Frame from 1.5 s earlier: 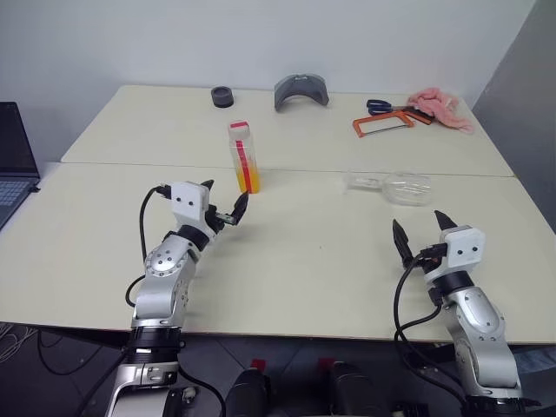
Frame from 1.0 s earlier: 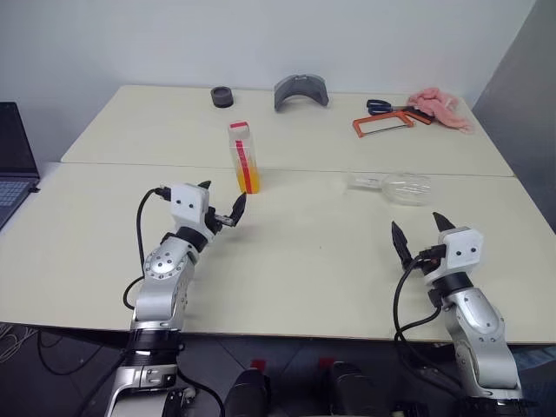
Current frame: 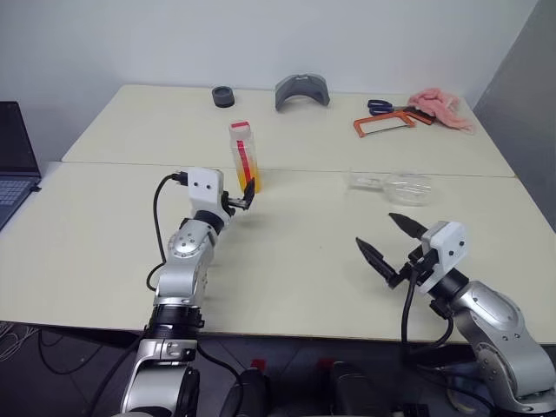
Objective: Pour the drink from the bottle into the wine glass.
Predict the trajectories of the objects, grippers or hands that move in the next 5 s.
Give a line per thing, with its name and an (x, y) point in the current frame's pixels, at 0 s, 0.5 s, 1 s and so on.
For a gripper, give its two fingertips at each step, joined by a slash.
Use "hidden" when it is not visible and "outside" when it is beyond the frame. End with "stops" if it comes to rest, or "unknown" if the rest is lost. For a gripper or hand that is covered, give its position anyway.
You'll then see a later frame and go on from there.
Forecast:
clear bottle with orange drink: (245, 161) (245, 161) (245, 161) (245, 161) (245, 161) (245, 161) (252, 160) (268, 168) (327, 195) (342, 222) (342, 224)
bottle cap with red stripe: (240, 129) (240, 129) (240, 129) (240, 129) hidden hidden (248, 126) (264, 131) (328, 158) (349, 193) (351, 197)
left gripper: (217, 170)/(254, 177) (221, 160)/(257, 166) (224, 149)/(260, 155) (229, 141)/(264, 146) (232, 136)/(268, 140) (234, 132)/(268, 136) (241, 134)/(261, 136) (259, 139)/(281, 143) (332, 168)/(350, 179) (355, 200)/(368, 222) (356, 203)/(369, 225)
right gripper: (355, 237)/(388, 214) (347, 237)/(378, 210) (339, 236)/(367, 206) (332, 233)/(360, 201) (325, 225)/(352, 195) (322, 222)/(349, 192) (323, 222)/(350, 192) (328, 222)/(354, 193) (341, 221)/(374, 191) (338, 205)/(377, 177) (334, 205)/(371, 179)

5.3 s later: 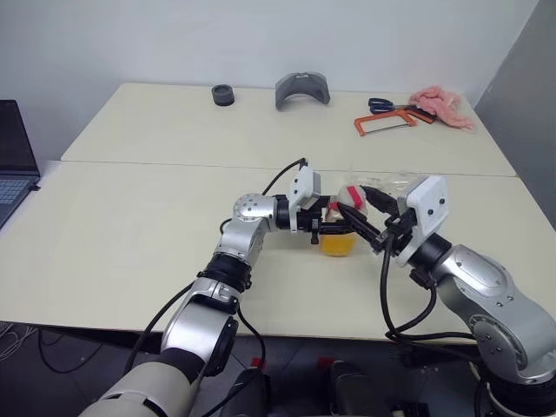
right gripper: (336, 202)/(360, 186) (345, 221)/(351, 193) (350, 216)/(380, 181) (335, 203)/(373, 179) (333, 200)/(359, 185) (337, 215)/(347, 191) (354, 211)/(383, 180) (343, 198)/(380, 177) (337, 193)/(368, 179) (342, 211)/(356, 189) (337, 211)/(359, 185)

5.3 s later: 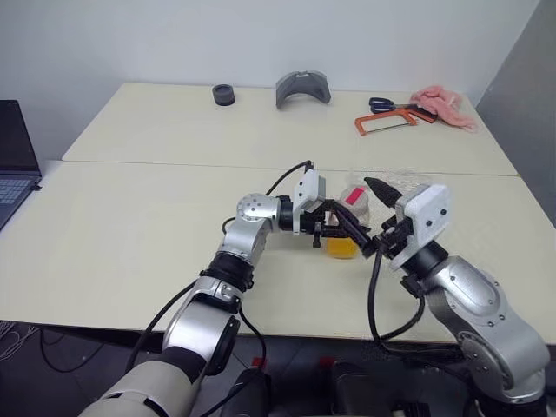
right gripper: (330, 200)/(364, 178) (336, 198)/(369, 181) (335, 210)/(351, 189) (342, 214)/(364, 182) (336, 208)/(367, 179) (346, 212)/(378, 185) (349, 214)/(380, 187) (351, 214)/(382, 187) (353, 215)/(385, 188) (358, 221)/(388, 194) (356, 235)/(387, 203)

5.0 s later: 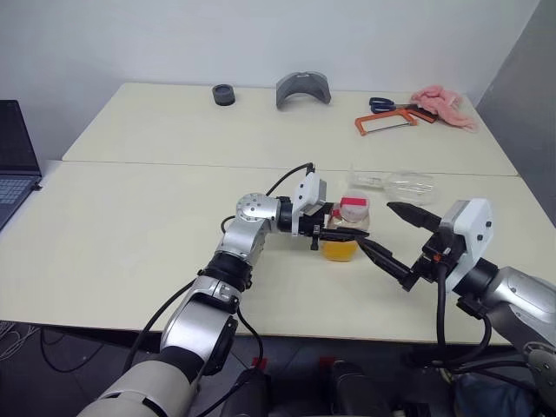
clear bottle with orange drink: (346, 228) (347, 229) (348, 231) (346, 232) (344, 230) (319, 209) (260, 178) (221, 164) (212, 164) stops
bottle cap with red stripe: (354, 207) (355, 207) (357, 208) (358, 206) (387, 211) (428, 264) hidden hidden hidden hidden hidden
left gripper: (360, 210)/(370, 234) (361, 212)/(372, 235) (362, 214)/(372, 238) (360, 215)/(371, 238) (357, 212)/(368, 235) (325, 189)/(341, 205) (256, 157)/(277, 165) (211, 143)/(234, 145) (199, 145)/(225, 146) (196, 162)/(233, 169) (206, 191)/(238, 201)
right gripper: (355, 236)/(387, 204) (341, 217)/(373, 182) (330, 215)/(357, 185) (337, 206)/(353, 188) (367, 208)/(385, 194) (403, 248)/(432, 238) (335, 229)/(367, 207) (281, 211)/(309, 182) (271, 212)/(298, 184) (277, 219)/(305, 194) (301, 229)/(329, 213)

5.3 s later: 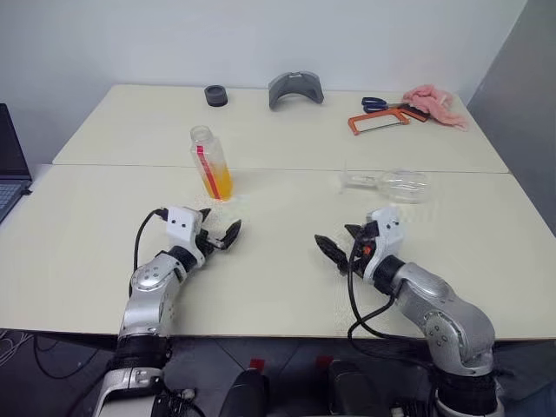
clear bottle with orange drink: (211, 164) (210, 165) (204, 166) stops
clear wine glass: (388, 184) (388, 184) (382, 182) (383, 182) (387, 180) (368, 166) (333, 172) (303, 174) stops
left gripper: (211, 208)/(241, 220) (254, 202)/(276, 226) (276, 201)/(293, 231) (274, 205)/(290, 236) (271, 207)/(288, 237) (269, 205)/(286, 235) (267, 208)/(284, 236) (249, 199)/(269, 227) (245, 194)/(267, 224) (244, 192)/(267, 219) (228, 202)/(256, 225)
right gripper: (314, 235)/(344, 225) (350, 203)/(377, 211) (363, 176)/(386, 194) (358, 163)/(378, 181) (368, 171)/(376, 180) (344, 175)/(355, 178) (321, 187)/(331, 184) (291, 190)/(306, 186) (270, 199)/(298, 183) (290, 218)/(317, 198) (304, 238)/(329, 208)

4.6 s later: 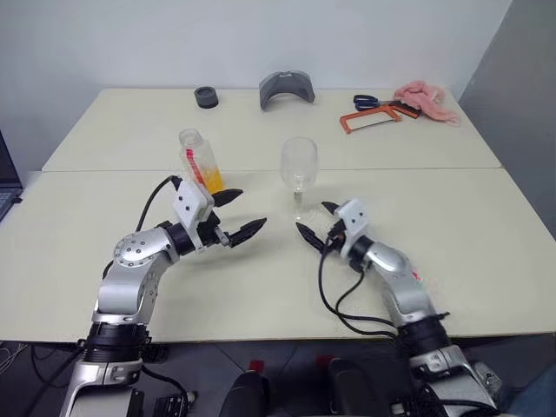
clear bottle with orange drink: (202, 167) (204, 167) (215, 164) (215, 164) (215, 164) (215, 164) (219, 163) (242, 152) (271, 127) (284, 114) (283, 107)
bottle cap with red stripe: (409, 275) hidden hidden hidden hidden hidden hidden (419, 281) stops
clear wine glass: (299, 175) (301, 175) (311, 175) stops
left gripper: (243, 191)/(267, 218) (224, 205)/(253, 227) (181, 206)/(216, 216) (195, 173)/(229, 188) (198, 163)/(232, 175) (199, 147)/(234, 157) (206, 146)/(234, 154) (236, 135)/(255, 146) (277, 106)/(288, 127) (297, 97)/(298, 123) (297, 92)/(295, 122)
right gripper: (295, 222)/(321, 202) (306, 242)/(331, 209) (298, 249)/(319, 212) (295, 241)/(320, 205) (294, 236)/(318, 199) (286, 233)/(311, 192) (284, 233)/(308, 192) (301, 218)/(328, 180) (324, 201)/(355, 171) (332, 196)/(366, 168) (331, 198)/(366, 169)

